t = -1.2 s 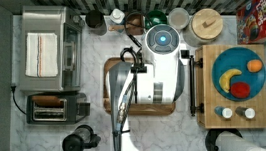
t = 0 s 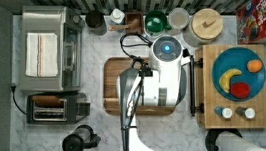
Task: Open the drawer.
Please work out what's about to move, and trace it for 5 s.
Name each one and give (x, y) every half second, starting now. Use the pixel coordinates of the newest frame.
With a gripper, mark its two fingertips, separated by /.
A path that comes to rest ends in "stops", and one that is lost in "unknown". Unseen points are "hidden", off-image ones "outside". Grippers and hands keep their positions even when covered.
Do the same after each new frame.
wooden drawer with black handle: (226, 86) (226, 86) (226, 86) (226, 86) (226, 86) (226, 86) (226, 86) (226, 86) (225, 86) (221, 86) (202, 87)
gripper: (170, 77)/(151, 71) (185, 80)/(165, 78) (199, 83)/(180, 81) (205, 85)/(186, 83) (204, 81)/(185, 79) (201, 84)/(183, 82) (201, 86)/(183, 85) (197, 86)/(180, 84) (196, 86)/(179, 83) (191, 85)/(174, 80) (168, 84)/(152, 81)

